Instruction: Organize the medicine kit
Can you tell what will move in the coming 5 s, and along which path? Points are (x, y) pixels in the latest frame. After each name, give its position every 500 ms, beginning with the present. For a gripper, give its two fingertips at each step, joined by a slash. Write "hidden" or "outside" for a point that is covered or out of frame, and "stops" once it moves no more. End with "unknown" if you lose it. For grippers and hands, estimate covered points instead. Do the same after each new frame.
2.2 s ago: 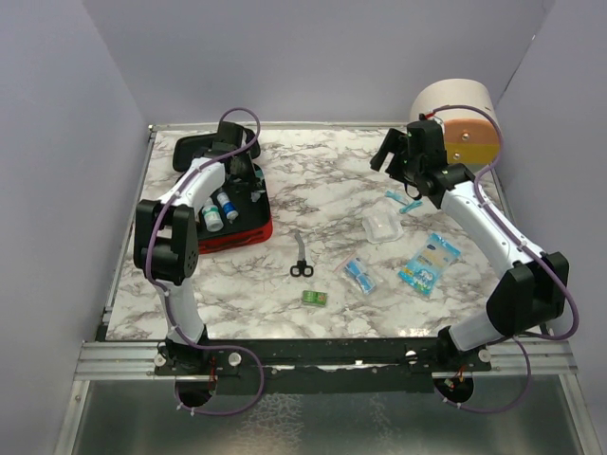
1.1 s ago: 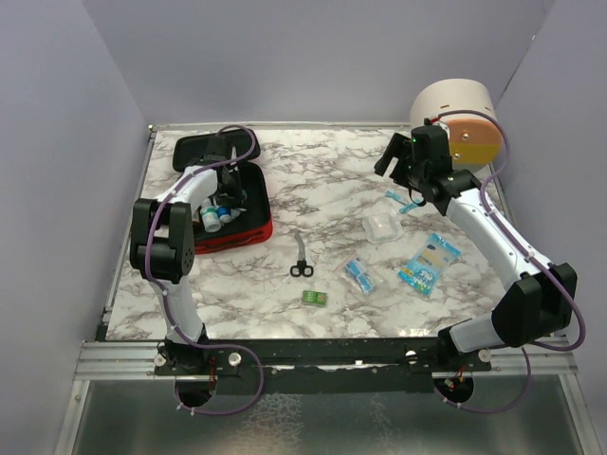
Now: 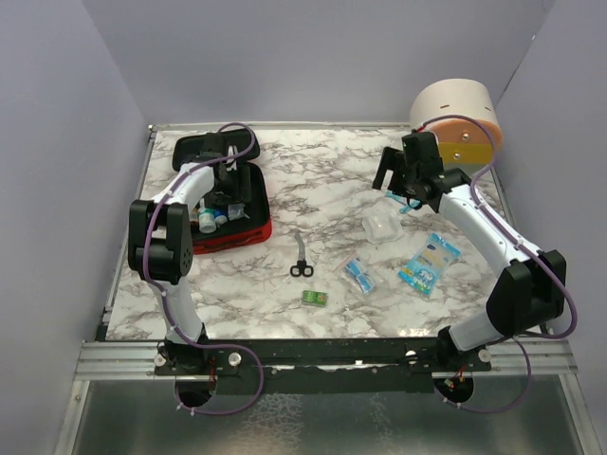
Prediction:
red and black medicine case: (223, 192) (222, 192) (222, 192) (222, 192) (222, 192) (222, 192) (222, 192) (222, 192) (224, 192) (231, 193) (237, 193)
small clear packet with teal header: (237, 207) (238, 205) (238, 204) (238, 204) (238, 204) (238, 204) (238, 205) (238, 205) (239, 205) (245, 204) (251, 204)
white gauze in clear packet: (382, 227) (382, 227) (382, 227) (377, 220) (349, 197) (273, 183) (243, 191) (238, 194) (245, 193) (254, 197) (263, 202)
brown bottle with orange cap: (193, 214) (192, 213) (191, 212) (191, 212) (191, 212) (191, 212) (191, 212) (191, 212) (193, 212) (201, 214) (211, 216)
white bottle with green label: (206, 217) (207, 216) (207, 216) (207, 216) (207, 216) (207, 216) (207, 216) (207, 216) (209, 216) (218, 217) (228, 218)
white roll with blue label: (219, 211) (219, 210) (219, 209) (219, 209) (219, 209) (219, 209) (219, 209) (219, 209) (221, 209) (230, 209) (239, 209)
robot's left gripper: (221, 208)/(247, 205) (216, 196)/(247, 193) (214, 180)/(245, 177) (214, 181)/(245, 179) (202, 182)/(234, 178) (173, 192)/(206, 183) (171, 200)/(204, 190) (173, 204)/(205, 193) stops
robot's right gripper: (377, 182)/(406, 190) (375, 216)/(405, 220) (370, 228)/(397, 229) (379, 228)/(381, 228) (351, 190)/(352, 190) (267, 194)/(268, 194) (242, 200)/(243, 200) (243, 204)/(244, 204) (251, 199)/(252, 199) (257, 204)/(262, 203) (259, 205)/(274, 204)

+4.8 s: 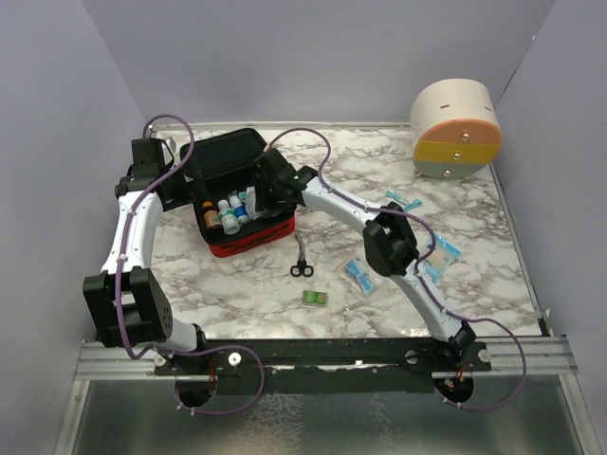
clear bag of blue sachets: (359, 275) (359, 275) (359, 275) (359, 275) (359, 275) (359, 275) (360, 275) (349, 260) (307, 204) (262, 185) (249, 194)
robot's left gripper: (174, 205)/(206, 195) (175, 205)/(207, 195) (174, 204)/(206, 196) (175, 191)/(209, 185) (172, 191)/(207, 188) (174, 187)/(208, 185) (176, 189)/(210, 188) (175, 193)/(209, 192) (145, 203)/(179, 193) (148, 214)/(182, 202) (151, 217)/(184, 205)
robot's right gripper: (258, 209)/(272, 208) (258, 190)/(275, 189) (382, 172)/(405, 178) (390, 210)/(417, 220) (372, 213)/(401, 218) (349, 258)/(378, 257) (354, 280)/(374, 274) (359, 275)/(361, 274) (316, 194)/(317, 193) (268, 192)/(269, 192) (254, 199)/(255, 199)

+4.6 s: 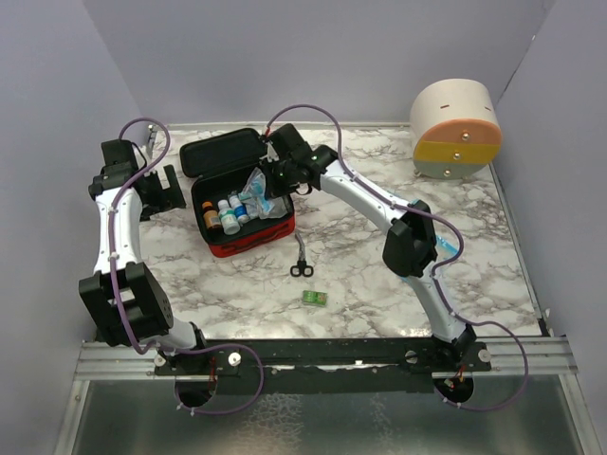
clear bag of blue sachets: (256, 191) (247, 195) (242, 198) (246, 197) (246, 198) (243, 200) (243, 201) (243, 201) (243, 201) (243, 201) hidden
robot's right gripper: (266, 197)/(267, 197) (251, 202)/(252, 202) (253, 207)/(254, 207) (255, 204)/(260, 204) (257, 192)/(267, 191) (291, 205)/(304, 202) (317, 269)/(327, 256) (316, 300)/(318, 283) (310, 306)/(311, 292) (309, 293)/(309, 285) (242, 230)/(243, 221)

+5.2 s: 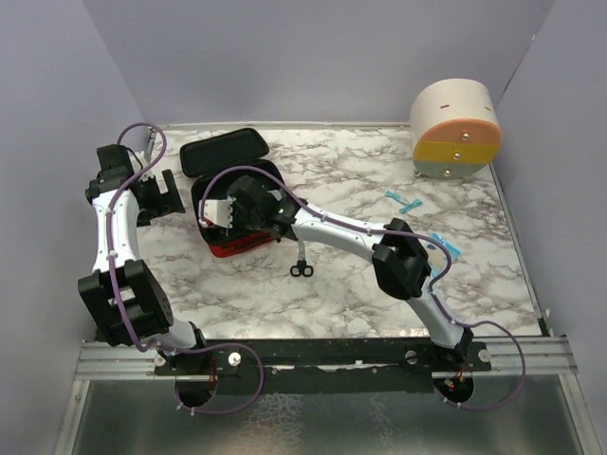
robot's left gripper: (151, 222)/(183, 210) (153, 228)/(185, 216) (153, 227)/(185, 215) (154, 227)/(185, 215) (154, 227)/(186, 214) (152, 214)/(183, 200) (173, 229)/(203, 217) (184, 230)/(207, 220) (195, 228)/(208, 223) stops
robot's right gripper: (239, 223)/(239, 215) (256, 208)/(256, 200) (259, 222)/(259, 215) (257, 220)/(258, 204) (257, 194)/(263, 178) (278, 173)/(288, 163) (276, 186)/(283, 180) (278, 190)/(280, 188) (279, 199)/(280, 198) (282, 194)/(285, 192) (285, 194)/(289, 191)

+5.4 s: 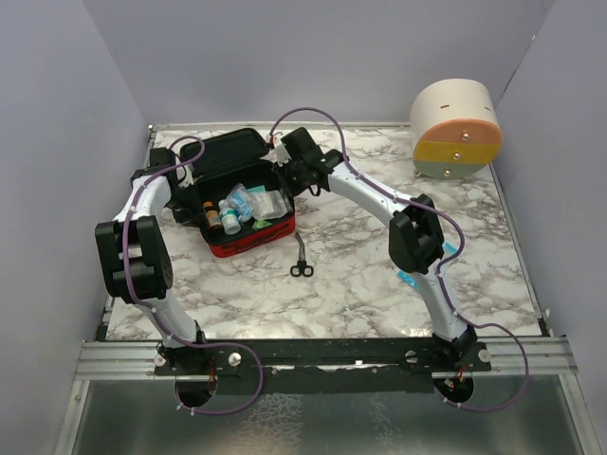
red and black medicine case: (238, 193) (238, 194) (241, 199) (240, 207) (239, 216) (241, 220) (242, 220) (242, 220) (242, 220) (243, 219) (245, 209)
small clear packet with teal header: (256, 199) (255, 201) (257, 208) (257, 218) (258, 228) (260, 233) (261, 233) (261, 233) (261, 234) (262, 234) (263, 239)
white gauze in clear packet: (270, 205) (268, 207) (268, 216) (266, 228) (266, 239) (268, 243) (268, 244) (268, 244) (268, 244) (268, 246) (269, 251)
clear bag of blue sachets: (242, 202) (240, 204) (240, 210) (239, 220) (238, 230) (241, 234) (242, 234) (242, 234) (242, 235) (242, 236) (243, 241)
small green box: (262, 225) (259, 227) (256, 235) (254, 247) (253, 259) (255, 264) (255, 264) (255, 264) (255, 265) (255, 266) (255, 272)
brown bottle with orange cap: (211, 216) (210, 216) (209, 219) (208, 226) (207, 234) (208, 238) (209, 239) stops
white bottle with green label: (229, 218) (226, 219) (225, 223) (224, 232) (222, 241) (224, 245) (225, 246) stops
white roll with blue label: (240, 209) (238, 211) (238, 216) (236, 227) (235, 237) (237, 241) (238, 242) (238, 242) (238, 242) (238, 243) (239, 248)
robot's left gripper: (203, 226)/(206, 225) (202, 225)/(204, 225) (199, 227)/(200, 226) (196, 237)/(198, 237) (195, 245)/(196, 245) (190, 243)/(200, 243) (173, 198)/(192, 197) (182, 181)/(197, 176) (204, 182)/(214, 175) (213, 177)/(214, 177) (211, 168)/(212, 168)
robot's right gripper: (287, 192)/(288, 191) (287, 195)/(287, 194) (287, 208)/(288, 207) (285, 223)/(286, 223) (286, 239)/(287, 238) (286, 241)/(290, 238) (282, 231)/(293, 224) (287, 213)/(299, 207) (290, 210)/(302, 204) (294, 212)/(306, 207) (315, 181)/(327, 180)

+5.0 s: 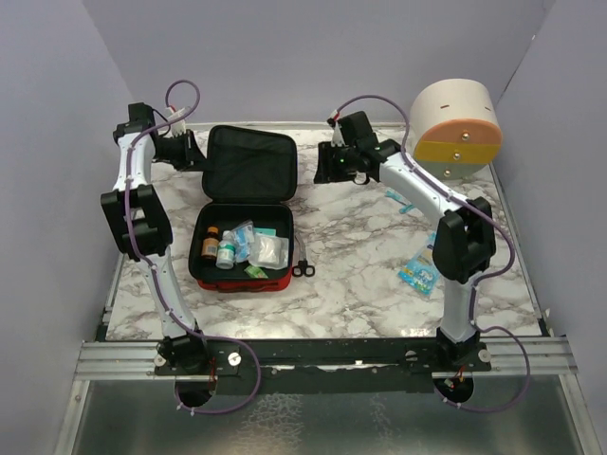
robot's left gripper: (211, 168)/(212, 168) (212, 165)/(213, 165) (213, 164)/(214, 164) (218, 170)/(219, 170) (203, 145)/(220, 149) (195, 122)/(214, 129) (195, 122)/(211, 130) (200, 127)/(213, 136) (207, 132)/(216, 140) (216, 150)/(217, 151) (213, 137)/(214, 138)
robot's right gripper: (315, 181)/(327, 180) (297, 158)/(304, 157) (302, 151)/(307, 151) (299, 145)/(302, 146) (299, 142)/(299, 142) (294, 136)/(295, 136) (284, 141)/(285, 140) (283, 142)/(284, 141) (282, 150)/(283, 148) (283, 150)/(283, 148) (285, 154)/(290, 146)

